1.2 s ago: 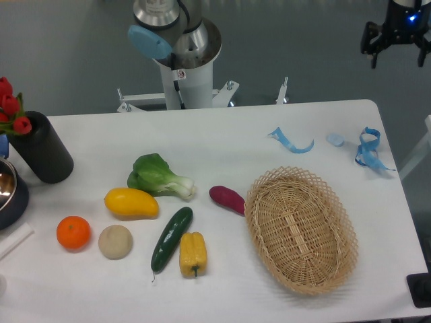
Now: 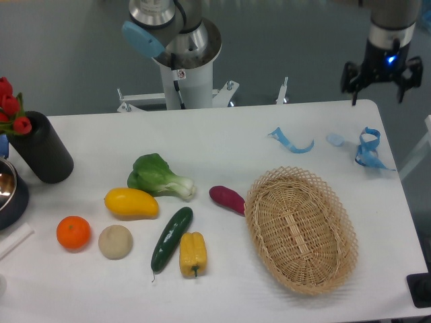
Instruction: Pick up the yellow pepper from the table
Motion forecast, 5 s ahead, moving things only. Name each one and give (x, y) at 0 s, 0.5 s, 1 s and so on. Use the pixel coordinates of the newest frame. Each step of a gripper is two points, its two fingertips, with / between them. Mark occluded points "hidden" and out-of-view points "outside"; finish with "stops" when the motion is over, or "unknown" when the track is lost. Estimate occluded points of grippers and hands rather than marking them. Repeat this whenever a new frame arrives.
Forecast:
yellow bell pepper: (193, 254) (193, 254) (193, 254) (193, 254) (193, 254) (193, 254) (193, 254) (194, 255) (195, 255) (222, 249) (256, 241)
gripper: (398, 100)/(356, 104) (366, 135)/(326, 142) (327, 180)/(288, 186) (279, 213)/(239, 216) (240, 242)/(200, 240) (215, 251)/(177, 247) (212, 253)/(175, 248) (212, 254)/(178, 250) (206, 254)/(184, 251) (217, 250)/(195, 248) (268, 238)/(243, 237)

